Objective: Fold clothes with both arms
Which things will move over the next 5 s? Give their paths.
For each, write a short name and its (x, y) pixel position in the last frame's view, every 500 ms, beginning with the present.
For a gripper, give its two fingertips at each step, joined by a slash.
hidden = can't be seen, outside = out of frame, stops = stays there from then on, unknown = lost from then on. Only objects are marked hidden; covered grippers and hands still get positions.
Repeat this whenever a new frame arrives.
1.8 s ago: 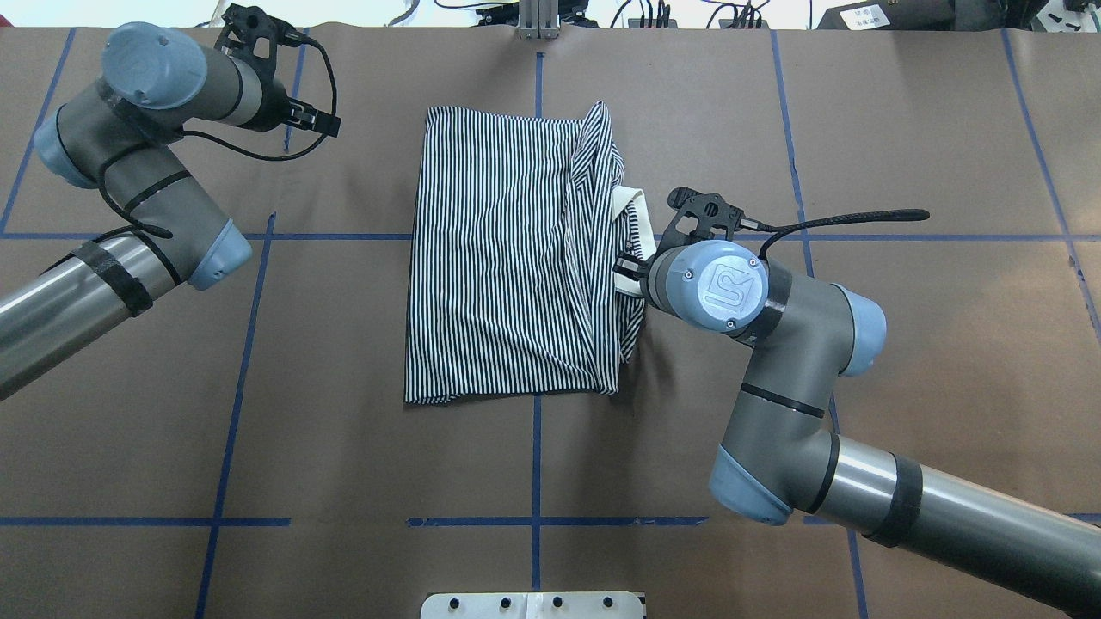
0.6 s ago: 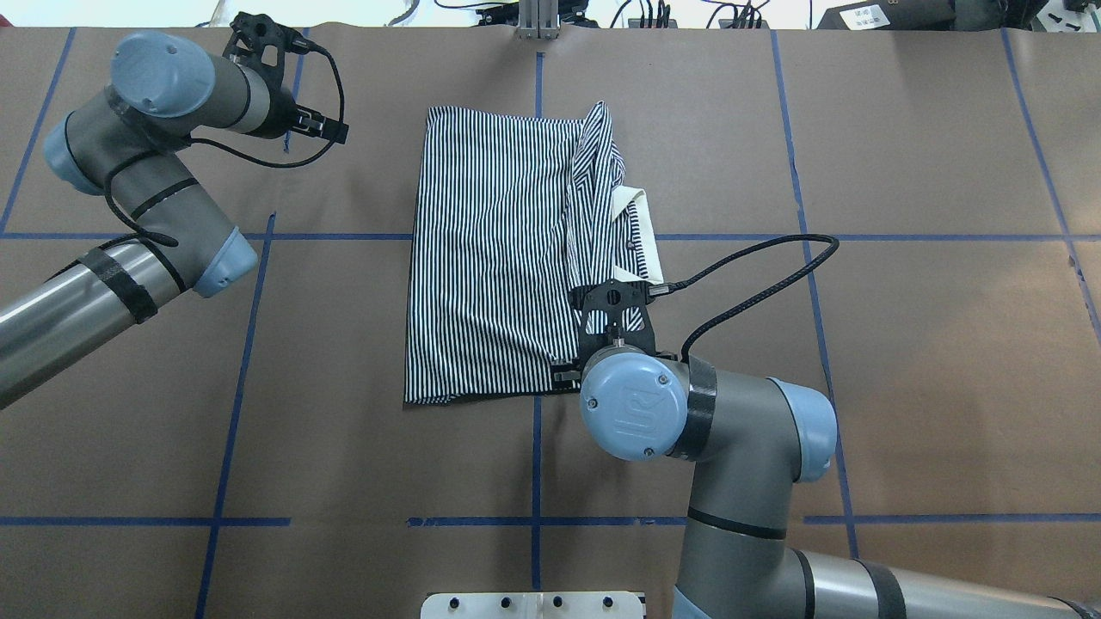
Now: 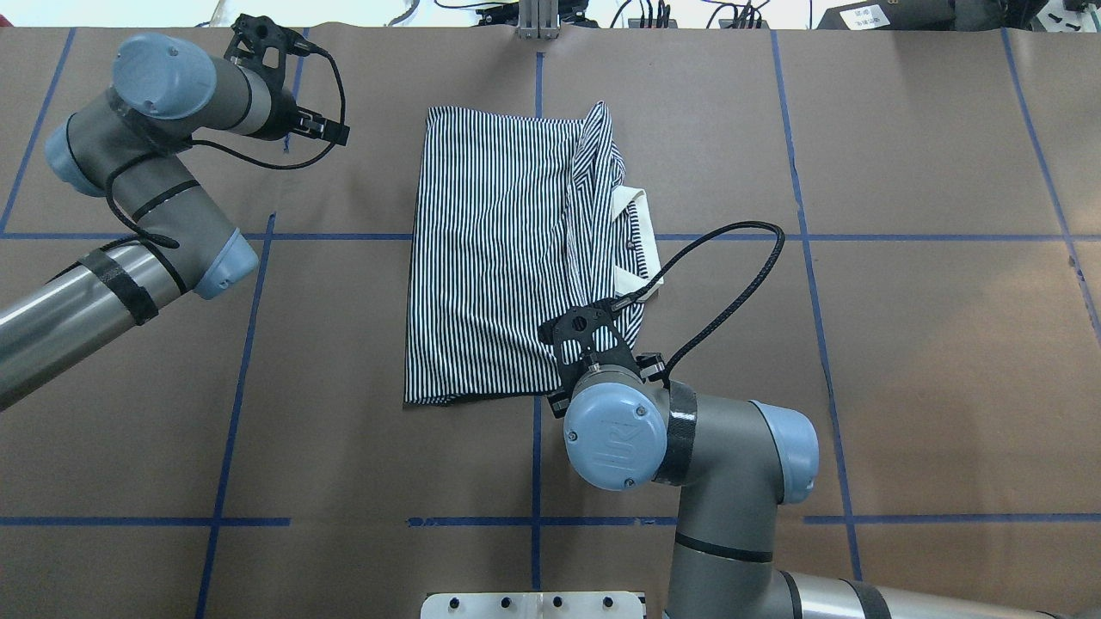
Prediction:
striped shirt with white collar: (521, 256) (521, 256) (521, 256) (521, 256) (526, 260) (535, 268) (545, 275) stops
robot's left gripper: (290, 117)/(343, 136) (289, 119)/(343, 137) (287, 121)/(341, 140) (285, 121)/(339, 140) (284, 122)/(338, 141) (285, 123)/(338, 142) (289, 127)/(343, 146) (338, 172)/(392, 179) (402, 311)/(457, 301) (434, 399)/(470, 381) (432, 407)/(462, 391)
robot's right gripper: (586, 380)/(624, 365) (589, 385)/(616, 371) (593, 388)/(616, 376) (607, 378)/(607, 378) (630, 373)/(630, 373) (671, 407)/(671, 407) (646, 414)/(681, 406) (611, 393)/(677, 393) (629, 363)/(689, 380) (633, 353)/(694, 373) (634, 352)/(695, 371)

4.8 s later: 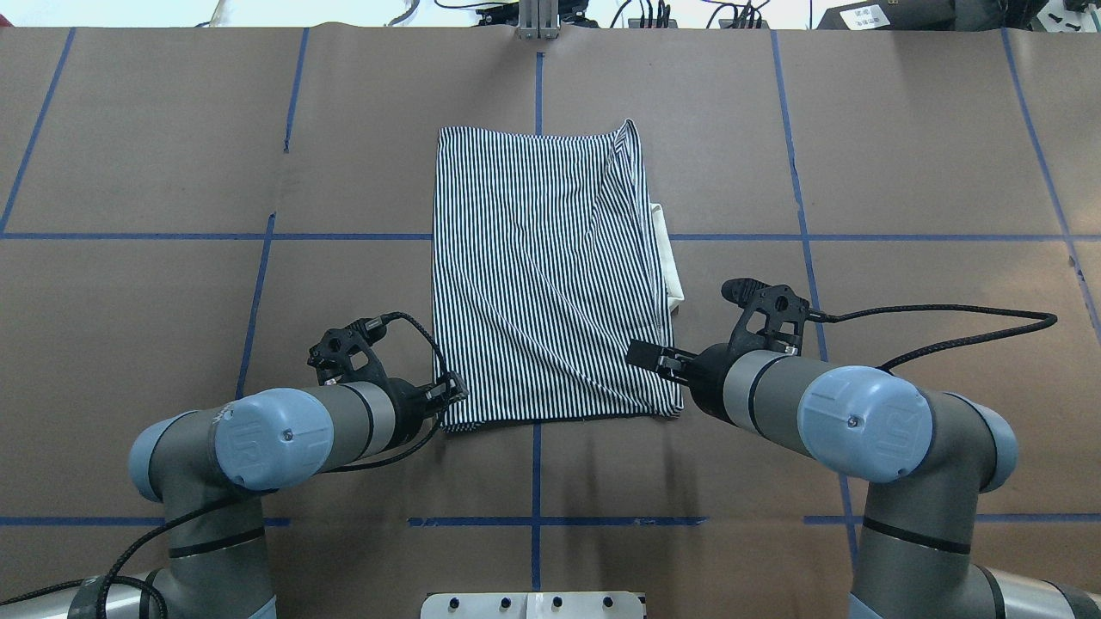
robot's left gripper: (433, 406)/(463, 390) (436, 416)/(466, 401) (446, 427)/(469, 416) (458, 421)/(459, 420) stops
robot's right gripper: (634, 352)/(695, 372) (635, 351)/(696, 371) (636, 352)/(696, 371) (636, 352)/(696, 371) (630, 352)/(686, 379) (616, 365)/(660, 393) (614, 371)/(660, 400) (607, 370)/(652, 398) (612, 367)/(657, 395) (615, 368)/(659, 395) (618, 371)/(647, 390)

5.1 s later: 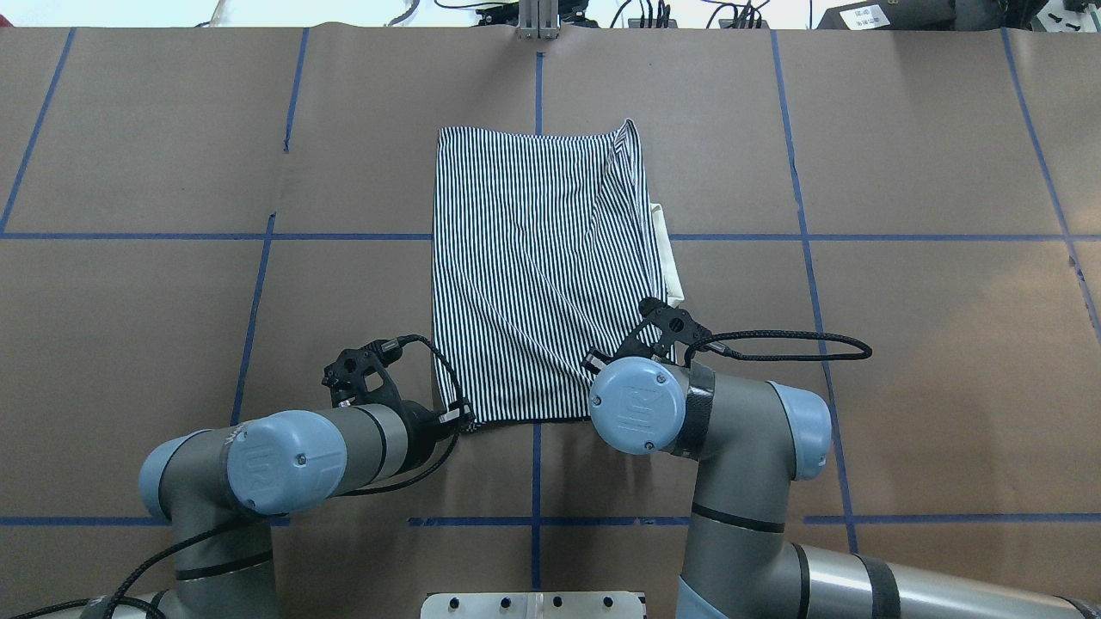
striped shirt with white collar: (549, 279) (549, 279) (549, 279) (549, 279) (549, 279) (549, 279) (549, 279) (549, 279) (548, 282) (536, 317) (524, 350)
robot's left gripper: (460, 421)/(461, 421) (460, 422)/(461, 421) (461, 422)/(462, 421) (460, 422)/(462, 421) (459, 422)/(460, 422) (458, 423)/(459, 422) (457, 423)/(458, 423) (458, 423)/(459, 423) (461, 420)/(462, 420) (439, 442)/(440, 441) (406, 458)/(408, 457)
robot's right gripper: (621, 374)/(641, 386) (632, 378)/(633, 378) (622, 365)/(646, 379) (609, 357)/(664, 388) (611, 362)/(667, 393) (613, 366)/(665, 395) (619, 371)/(642, 384) (628, 376)/(630, 377) (619, 368)/(622, 370) (628, 384)/(631, 385) (630, 414)/(633, 416)

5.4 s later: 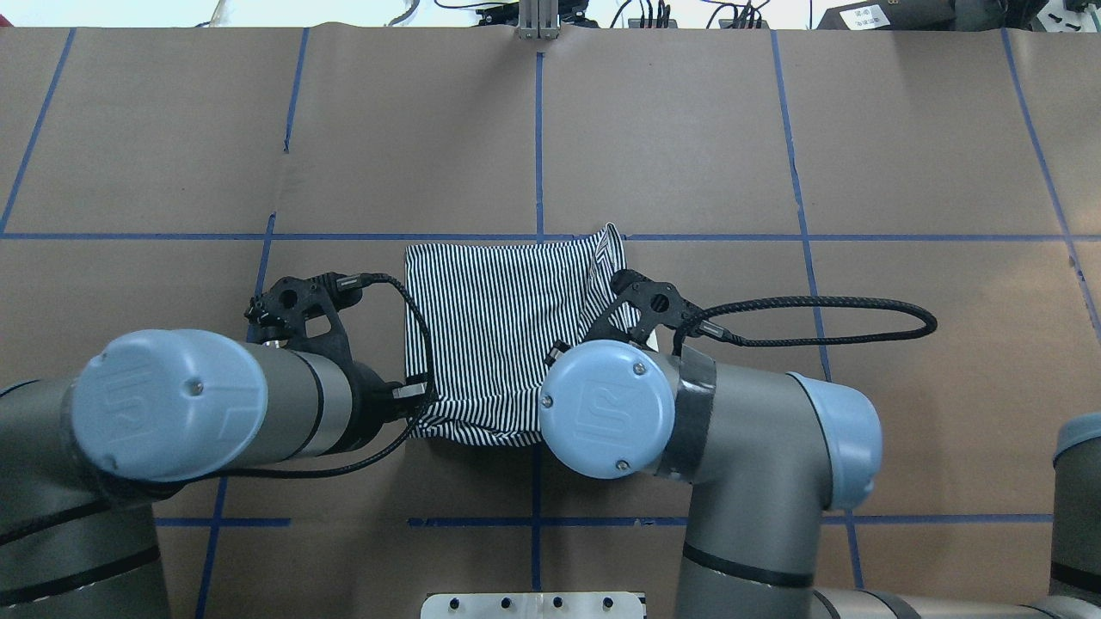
striped shirt with white collar: (523, 340) (523, 329) (523, 320) stops
robot's left gripper: (407, 406)/(409, 405) (403, 312)/(404, 312) (415, 250)/(416, 250) (411, 237)/(412, 237) (390, 239)/(418, 236) (357, 243)/(420, 246) (356, 245)/(420, 248) (356, 246)/(420, 248) (357, 246)/(421, 248) (359, 247)/(423, 249) (287, 256)/(354, 271)
robot's right gripper: (605, 380)/(608, 382) (571, 303)/(573, 305) (574, 271)/(576, 272) (577, 267)/(579, 268) (561, 257)/(588, 271) (535, 252)/(591, 281) (537, 292)/(596, 313) (553, 294)/(611, 307) (586, 226)/(643, 236) (599, 180)/(659, 189) (714, 195)/(784, 193)

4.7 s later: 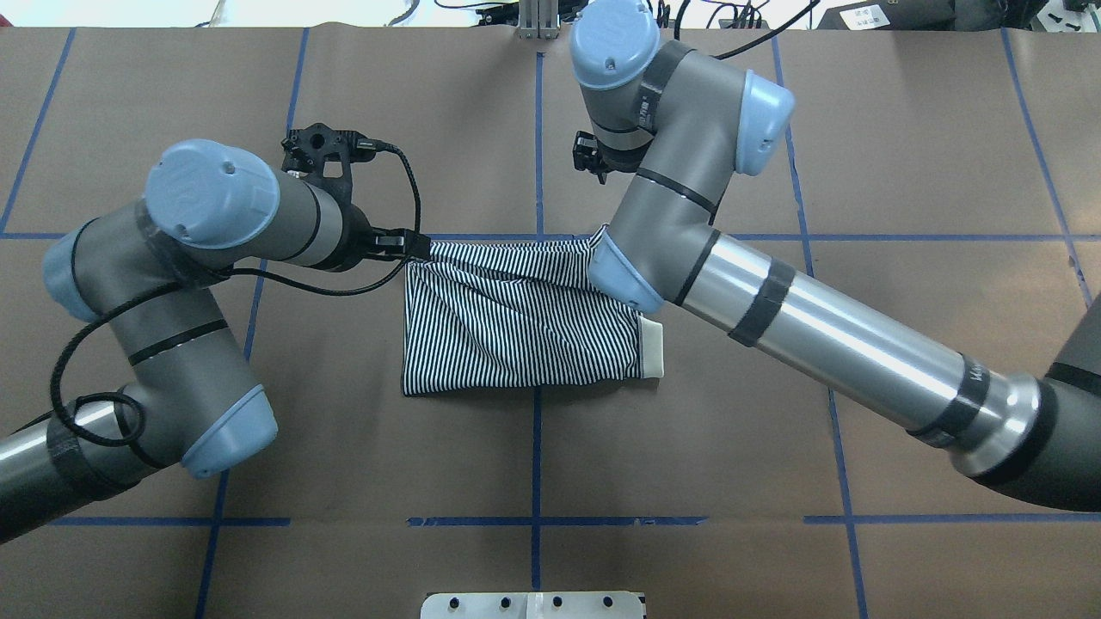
robot's left gripper: (352, 251)/(416, 255) (226, 246)/(294, 268) (40, 214)/(110, 246) outside/(8, 241) outside outside outside stops
robot's right gripper: (613, 180)/(675, 188) (804, 206)/(878, 195) (1066, 245)/outside outside outside outside outside outside stops

